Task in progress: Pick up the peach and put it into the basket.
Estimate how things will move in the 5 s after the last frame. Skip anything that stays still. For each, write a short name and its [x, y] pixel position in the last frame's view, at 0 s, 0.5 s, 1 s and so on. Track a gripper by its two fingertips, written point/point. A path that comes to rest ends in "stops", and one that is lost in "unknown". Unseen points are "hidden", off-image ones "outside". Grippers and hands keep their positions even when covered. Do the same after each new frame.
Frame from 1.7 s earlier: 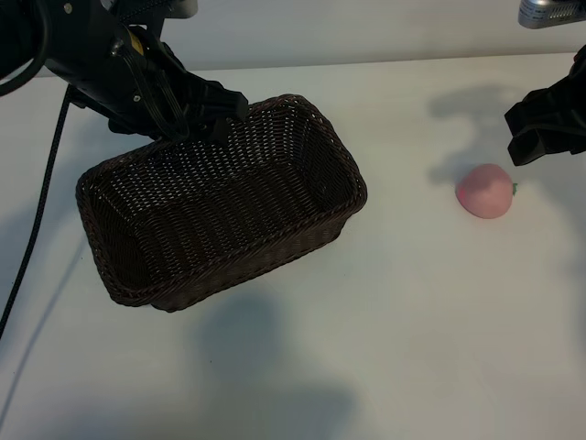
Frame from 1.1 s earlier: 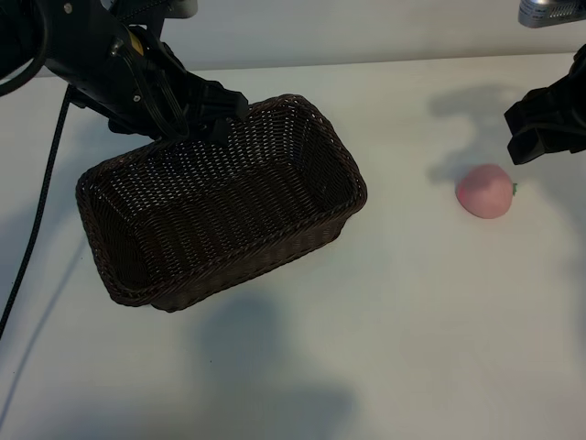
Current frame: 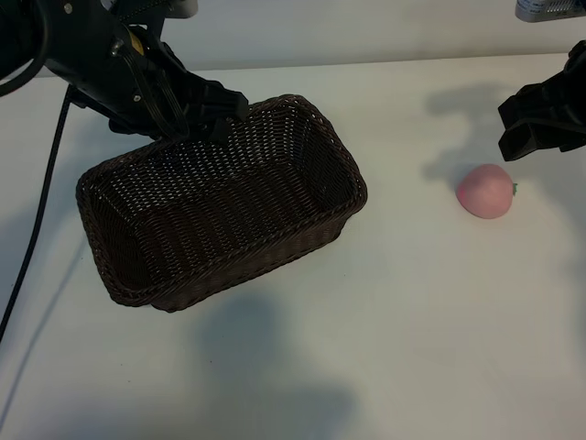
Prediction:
dark brown wicker basket: [222, 203] [222, 203] [222, 203] [222, 203] [222, 203] [225, 202] [242, 192] [250, 176] [257, 160] [267, 150] [295, 148]
left gripper: [223, 145]/[167, 149] [178, 166]/[119, 178] [133, 188]/[71, 206] [105, 212]/[43, 235] [143, 242]/[86, 263] [153, 252]/[105, 269] [134, 245]/[118, 252] [136, 227]/[120, 233] [138, 209]/[122, 214] [145, 187]/[128, 191] [177, 171]/[160, 175]

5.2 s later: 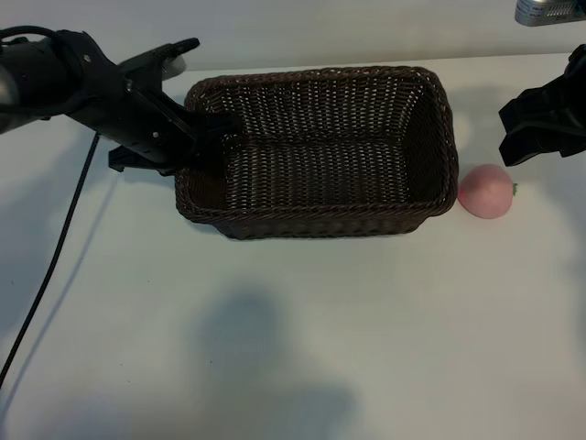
dark brown wicker basket: [317, 152] [318, 164] [321, 169] [326, 168] stops
left gripper: [201, 170]/[184, 172] [205, 180]/[189, 182] [218, 184]/[188, 189] [227, 177]/[180, 188] [195, 151]/[141, 160] [144, 117]/[86, 121] [114, 96]/[53, 97] outside outside outside outside

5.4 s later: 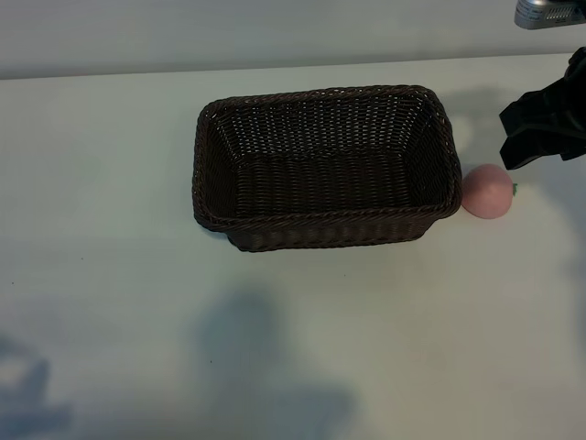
pink peach: [485, 191] [485, 191] [485, 191] [485, 191] [485, 191] [489, 188] [515, 172] [522, 138] [488, 113] [398, 125] [369, 158]
right gripper: [508, 168]/[564, 159] [506, 165]/[560, 155] [516, 165]/[541, 141] [513, 178]/[511, 144] [488, 199]/[487, 164] [494, 194]/[488, 170] [521, 177]/[513, 155] [530, 142]/[521, 119] [498, 116]/[488, 93] [407, 130]/[398, 105] [375, 163]/[368, 141]

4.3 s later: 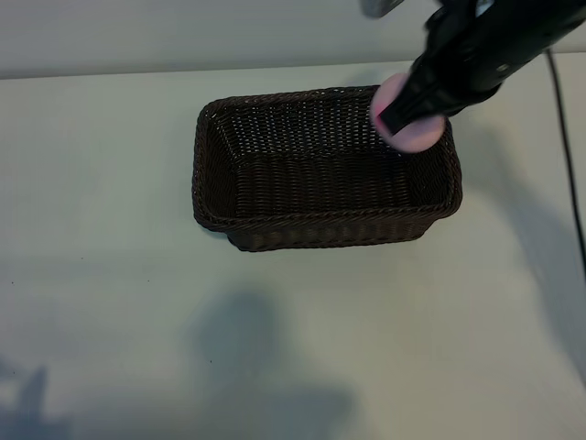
pink peach: [408, 113] [380, 146] [361, 170] [355, 181] [352, 185] stops
right gripper: [418, 117]/[408, 93] [386, 151]/[379, 128] [365, 175]/[359, 152] [355, 180]/[351, 151] [370, 132]/[363, 102] [509, 82]/[538, 58] outside outside outside outside outside

